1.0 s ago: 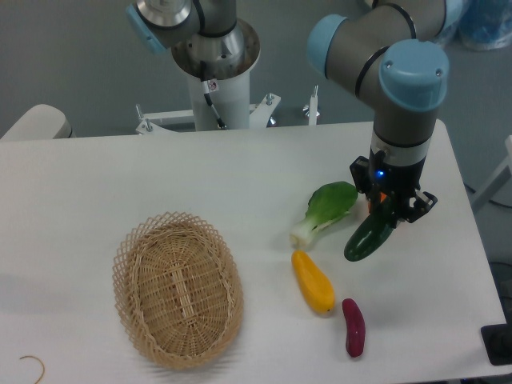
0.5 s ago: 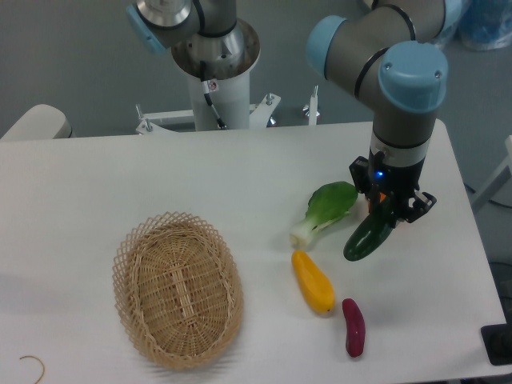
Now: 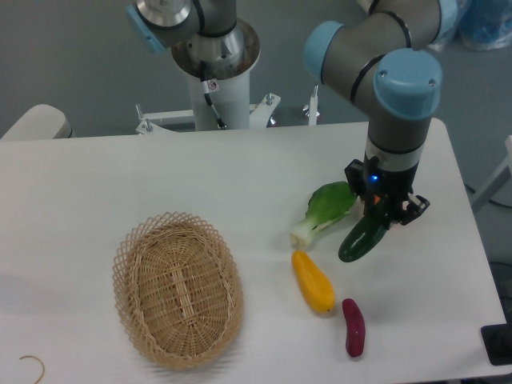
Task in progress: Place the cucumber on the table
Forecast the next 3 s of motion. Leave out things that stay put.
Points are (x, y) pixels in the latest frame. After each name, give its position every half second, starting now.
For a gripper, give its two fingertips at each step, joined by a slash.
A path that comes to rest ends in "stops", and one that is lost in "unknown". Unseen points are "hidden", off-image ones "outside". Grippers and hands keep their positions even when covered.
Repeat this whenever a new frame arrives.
dark green cucumber: (366, 234) (362, 252) (366, 266) (372, 270) stops
gripper: (386, 222)/(372, 213) (375, 238)/(361, 230) (384, 262)/(374, 251) (387, 270)/(378, 259) (389, 276)/(367, 247) (406, 275)/(372, 246) (436, 243)/(395, 214)

